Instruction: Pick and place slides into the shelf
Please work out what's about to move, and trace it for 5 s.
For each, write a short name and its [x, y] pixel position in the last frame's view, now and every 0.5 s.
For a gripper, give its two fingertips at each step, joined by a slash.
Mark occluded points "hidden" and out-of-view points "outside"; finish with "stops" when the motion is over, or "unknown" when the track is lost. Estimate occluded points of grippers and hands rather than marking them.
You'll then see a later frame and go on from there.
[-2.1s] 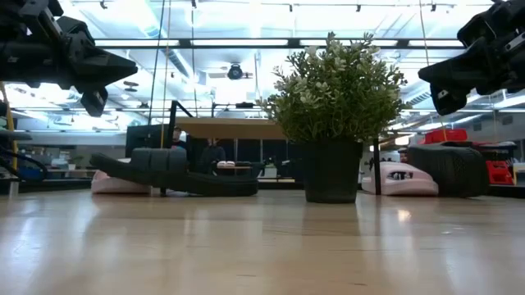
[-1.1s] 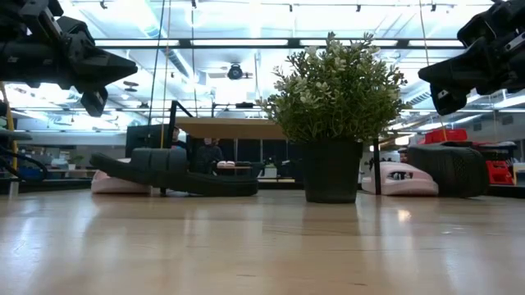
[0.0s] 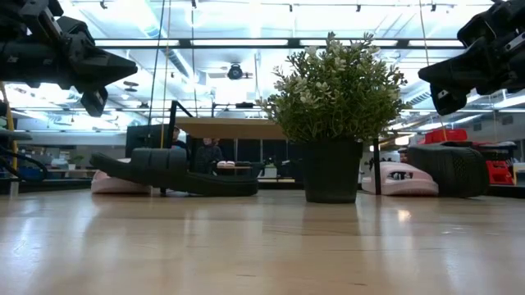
robot's left gripper: [137, 74]/[136, 70] [137, 74]/[136, 71] [138, 74]/[137, 71] [143, 72]/[143, 70] [149, 33]/[149, 31] [146, 45]/[146, 44] [104, 85]/[108, 82] [78, 126]/[91, 121] [71, 145]/[95, 134] [76, 157]/[105, 144] [96, 186]/[125, 165]
robot's right gripper: [419, 76]/[418, 77] [419, 76]/[418, 77] [419, 76]/[418, 77] [411, 59]/[410, 61] [405, 21]/[405, 23] [406, 9]/[406, 10] [389, 14]/[390, 16] [386, 23]/[387, 24] [385, 20]/[386, 22] stops

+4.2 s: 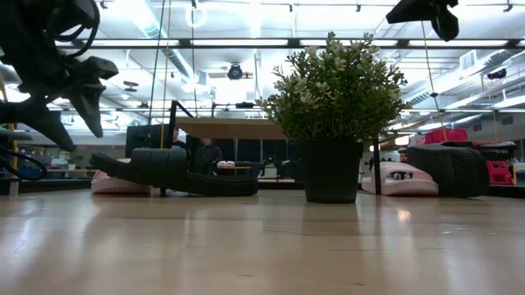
black slide sandal: [174, 173] [174, 173] [174, 173] [176, 171] [180, 170] [189, 164] [182, 166] [178, 177] stops
robot's left gripper: [73, 150]/[100, 138] [79, 168]/[107, 154] [108, 185]/[134, 161] [115, 174]/[138, 153] [117, 169]/[134, 154] [127, 154]/[138, 140] [112, 161]/[127, 142] [88, 183]/[112, 164] [79, 189]/[104, 174] [83, 187]/[110, 169] [91, 191]/[118, 173]
robot's right gripper: [385, 19]/[386, 23] [384, 15]/[387, 23] [387, 18]/[389, 27] [387, 18]/[389, 27] [386, 18]/[389, 27] [386, 18]/[389, 27] [384, 22]/[386, 30] [380, 27]/[383, 35] stops

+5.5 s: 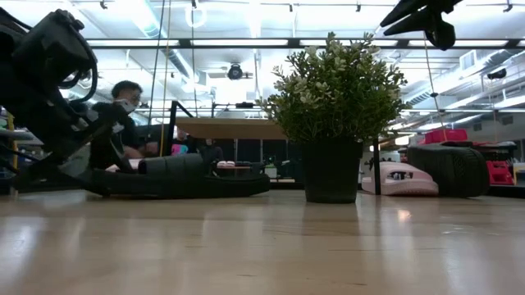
black slide sandal: [179, 178] [183, 178] [184, 178] [162, 171] [148, 115] [180, 51] [234, 2] [259, 4] [283, 5] [303, 6] [323, 6]
robot's left gripper: [107, 198]/[131, 181] [114, 194]/[121, 189] [113, 191]/[120, 185] [96, 177]/[103, 172] [81, 87]/[86, 83] [121, 9]/[125, 3] outside outside [277, 10]/[277, 4] [304, 2]/outside [304, 6]/outside
robot's right gripper: [380, 27]/[383, 35] [380, 27]/[383, 35] [380, 26]/[383, 34] [380, 25]/[383, 34] [380, 25]/[383, 34] [380, 25]/[383, 34] outside/[371, 9] outside [372, 3]/[376, 6] outside [364, 1]/[368, 7]

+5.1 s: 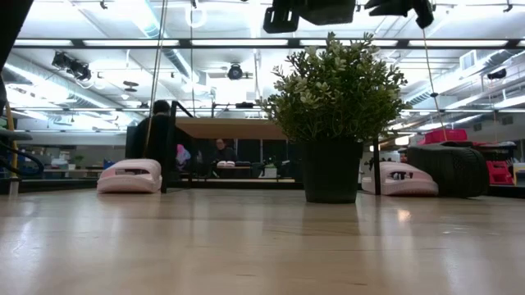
black slide sandal: [326, 7] [331, 11] [335, 12] [337, 12] [340, 12] [339, 13] [337, 13] [333, 17] [325, 27] [319, 35] [321, 38]
robot's left gripper: [304, 7]/[305, 1] [310, 16]/[311, 10] [313, 21]/[314, 15] [316, 22]/[318, 16] [318, 21]/[319, 15] [314, 23]/[316, 17] [313, 24]/[315, 18] [306, 28]/[307, 22] [301, 34]/[302, 28] [300, 39]/[301, 34] [300, 50]/[301, 45]
robot's right gripper: [364, 8]/[368, 14] [363, 1]/[369, 19] [354, 12]/[360, 30] [354, 22]/[359, 35] [350, 17]/[354, 32] [353, 21]/[357, 35] [361, 19]/[365, 33] [366, 24]/[371, 37] outside/[366, 8] outside [331, 25]/[333, 16]

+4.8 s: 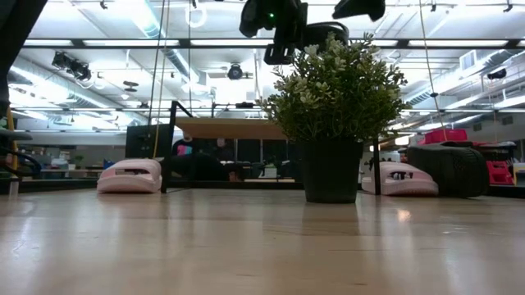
black slide sandal: [321, 38] [322, 39] [323, 40] [327, 39] [327, 38] [329, 36] [334, 35] [348, 39] [349, 42] [348, 42] [349, 50]
robot's left gripper: [302, 43]/[303, 38] [301, 50]/[302, 45] [303, 47]/[305, 42] [306, 44]/[307, 39] [308, 41]/[309, 35] [309, 39]/[311, 33] [322, 36]/[327, 9] outside outside outside outside
robot's right gripper: [332, 16]/[334, 10] [332, 26]/[334, 17] [327, 36]/[327, 27] [323, 33]/[323, 22] [326, 36]/[327, 25] [327, 31]/[327, 30] [329, 35]/[329, 34] [334, 45]/[334, 44] [331, 54]/[331, 54] [329, 59]/[328, 59] [328, 64]/[327, 64]

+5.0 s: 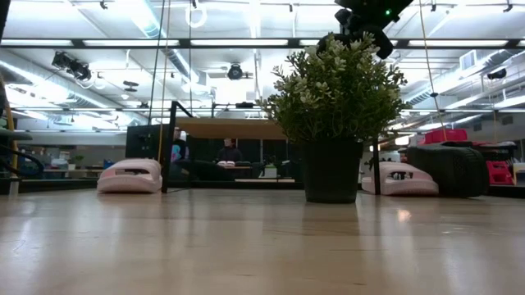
black slide sandal: [349, 50] [350, 63] [354, 81] [350, 85] [349, 88] [349, 89] [349, 91] [349, 92] [349, 94] [347, 97] [346, 99]
robot's right gripper: [328, 64]/[327, 64] [333, 73]/[332, 73] [336, 89]/[335, 88] [333, 87]/[333, 86] [334, 88]/[333, 87] [335, 89]/[334, 88] [339, 92]/[337, 91] [338, 92]/[336, 90] [342, 95]/[338, 93] [345, 92]/[341, 90] [359, 70]/[356, 72]

